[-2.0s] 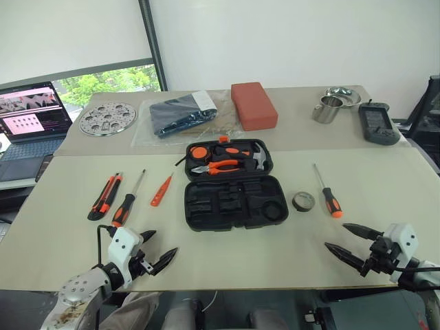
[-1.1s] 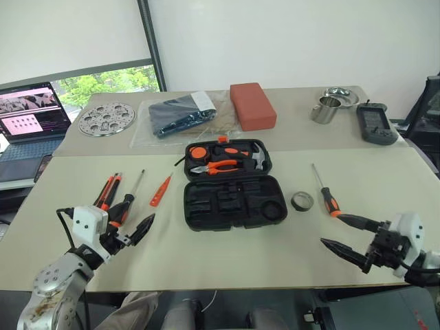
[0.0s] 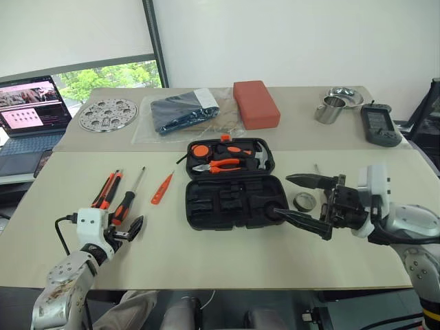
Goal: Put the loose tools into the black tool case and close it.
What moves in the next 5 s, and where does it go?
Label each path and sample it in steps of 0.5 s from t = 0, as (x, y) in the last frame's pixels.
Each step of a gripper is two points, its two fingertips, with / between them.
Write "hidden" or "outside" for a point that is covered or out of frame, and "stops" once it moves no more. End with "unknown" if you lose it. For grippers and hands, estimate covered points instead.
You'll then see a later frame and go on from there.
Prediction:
black and orange screwdriver: (127, 203) (127, 203) (134, 193) (152, 171) (215, 170) (232, 175) (219, 179) stops
left gripper: (114, 214)/(143, 216) (113, 213)/(139, 213) (123, 207)/(136, 208) (139, 181)/(150, 186) (196, 170)/(201, 182) (213, 171)/(215, 184) (200, 174)/(203, 186) (196, 178)/(199, 190) (200, 173)/(208, 194) (228, 153)/(231, 173) (228, 176)/(228, 180)
right gripper: (285, 177)/(273, 210) (282, 181)/(269, 214) (285, 179)/(273, 212) (296, 178)/(282, 208) (327, 182)/(309, 209) (350, 198)/(329, 224) (347, 194)/(326, 221) (343, 194)/(322, 221) (344, 202)/(322, 228) (345, 204)/(324, 230) (346, 208)/(325, 234)

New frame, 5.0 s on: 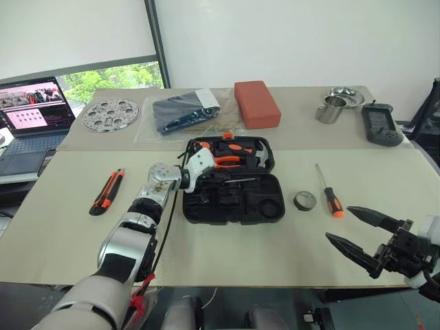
black tool case: (232, 181) (232, 181) (230, 182) (230, 182) (230, 182) (230, 182) (228, 182) (225, 181) (222, 182) stops
black and orange screwdriver: (219, 182) (219, 184) (216, 184) (216, 184) (216, 184) (216, 184) (214, 183) (212, 183) (209, 184) stops
black and orange screwdriver: (329, 195) (329, 195) (329, 195) (329, 195) (302, 189) (269, 182) (255, 183) (246, 184) (238, 191) stops
orange voltage tester pen: hidden hidden (162, 190) (162, 190) (160, 189) (159, 188) (158, 188) (155, 188) stops
orange and black utility knife: (107, 192) (107, 192) (107, 192) (107, 192) (105, 192) (102, 192) (100, 193) (98, 195) stops
roll of black tape: (303, 201) (303, 201) (303, 201) (303, 201) (302, 201) (301, 200) (299, 199) (297, 198) stops
left gripper: (228, 176)/(228, 180) (226, 181)/(226, 184) (228, 159)/(223, 184) (195, 163)/(196, 193) (176, 166)/(180, 198) (154, 169)/(161, 202) (139, 172)/(148, 205) (133, 174)/(144, 208) (135, 175)/(146, 208) (140, 172)/(149, 205) (140, 172)/(149, 205)
right gripper: (346, 208)/(325, 234) (347, 208)/(326, 233) (348, 193)/(322, 210) (340, 198)/(317, 204) (312, 190)/(302, 199) (281, 178)/(281, 191) (267, 175)/(269, 190) (258, 175)/(260, 188) (249, 168)/(253, 195) (242, 177)/(241, 182) (234, 182)/(234, 187)

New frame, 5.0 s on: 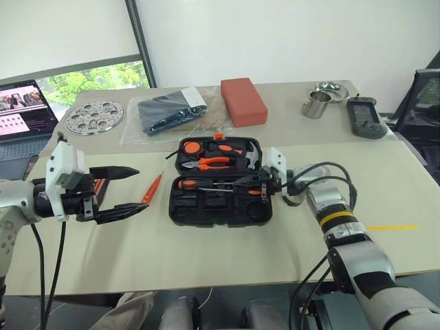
orange voltage tester pen: (153, 188) (153, 188) (153, 188) (155, 188) (158, 186) (159, 180) (161, 175) (186, 180) (205, 199) (203, 196) (202, 196)
left gripper: (140, 172)/(149, 205) (140, 173)/(149, 206) (136, 175)/(148, 204) (125, 177)/(149, 190) (146, 184)/(168, 192) (150, 180)/(165, 187) (154, 176)/(163, 181) (175, 178)/(180, 186) (192, 192)/(195, 202) stops
right gripper: (234, 182)/(234, 187) (232, 186)/(232, 190) (232, 187)/(233, 190) (245, 166)/(240, 191) (261, 163)/(252, 193) (268, 162)/(258, 192) (275, 162)/(265, 192) (287, 171)/(276, 201) (300, 178)/(288, 208) (300, 178)/(288, 208) (316, 177)/(303, 207)

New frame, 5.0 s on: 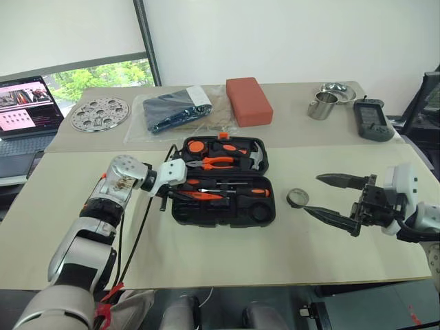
orange and black utility knife: (98, 193) hidden (98, 193) (98, 193) (98, 193) (98, 193) (98, 193) (98, 193) (98, 193) (98, 194) (130, 178)
left gripper: (190, 189)/(193, 200) (198, 171)/(199, 197) (212, 180)/(210, 188) (207, 193)/(206, 197) (206, 192)/(205, 196) (206, 190)/(203, 194) (205, 185)/(201, 190) (129, 149)/(153, 166) (88, 188)/(115, 190) (87, 199)/(108, 199) (125, 178)/(136, 186)
right gripper: (316, 177)/(303, 207) (314, 175)/(300, 205) (313, 174)/(299, 204) (313, 174)/(300, 204) (314, 174)/(300, 204) (315, 175)/(301, 205) (313, 175)/(299, 205) (292, 171)/(283, 203) (279, 165)/(272, 197) stops

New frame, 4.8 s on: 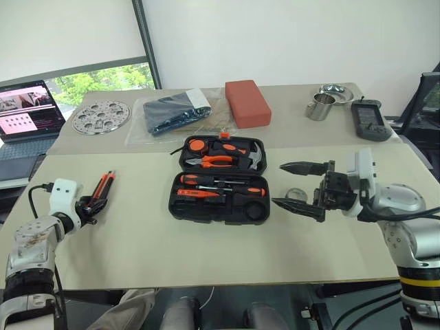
orange and black utility knife: (98, 195) (179, 154) (208, 199) (205, 204) (204, 204) (205, 206) (207, 208) stops
left gripper: (93, 197)/(107, 199) (173, 150)/(179, 166) (190, 193)/(192, 207) (189, 197)/(191, 210) (189, 197)/(191, 211) (204, 185)/(193, 213) (203, 175)/(196, 206) (208, 185)/(203, 204) (215, 199)/(212, 205) (219, 201)/(216, 205) (211, 181)/(211, 202)
right gripper: (279, 166)/(272, 199) (285, 165)/(276, 197) (299, 173)/(287, 203) (301, 173)/(288, 203) (301, 173)/(288, 202) (301, 173)/(287, 202) (300, 172)/(287, 202) (300, 173)/(287, 203) (300, 174)/(288, 205) (304, 179)/(291, 208) (305, 187)/(295, 215)

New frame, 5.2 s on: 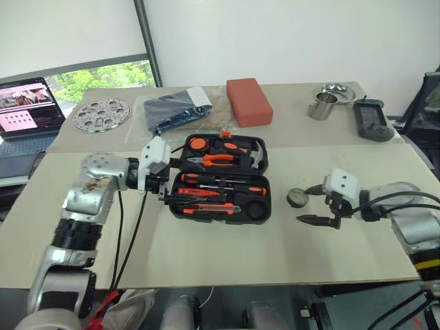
black tool case: (223, 180) (223, 180) (223, 180) (223, 180) (221, 179) (219, 179) (218, 178) (217, 177) (216, 177) (219, 175) (216, 202)
black and orange screwdriver: (210, 180) (210, 180) (210, 180) (210, 180) (209, 179) (207, 179) (205, 180) (204, 182) (203, 184) (206, 188) hidden
black and orange screwdriver: (238, 190) (238, 190) (238, 190) (238, 190) (236, 189) (234, 188) (233, 190) (232, 190) (232, 191) (234, 197) (237, 204)
orange voltage tester pen: (201, 192) (201, 192) (201, 192) (201, 192) (199, 192) (198, 192) (197, 195) (196, 197) (195, 198) stops
orange and black utility knife: (208, 208) (208, 208) (208, 208) (208, 208) (206, 208) (205, 208) (204, 209) (204, 211) (204, 213) (206, 219) (197, 217)
roll of black tape: (298, 198) (298, 198) (275, 189) (255, 209) (254, 209) (254, 210) (254, 210) (254, 210) (254, 211) (256, 219) (250, 225)
left gripper: (205, 169)/(207, 200) (202, 177)/(200, 212) (197, 181)/(196, 219) (195, 182)/(194, 219) (182, 163)/(190, 185) (168, 143)/(186, 151) (172, 152)/(179, 156) (178, 152)/(181, 158) (175, 150)/(178, 157) (173, 146)/(174, 151) (163, 177)/(164, 184)
right gripper: (304, 192)/(296, 218) (297, 198)/(292, 204) (272, 191)/(269, 197) (252, 208)/(253, 219) (257, 180)/(256, 187) (262, 151)/(258, 155) (262, 155)/(259, 159) (261, 156)/(258, 160) (260, 157)/(257, 160) (268, 159)/(266, 164) (274, 190)/(274, 197)

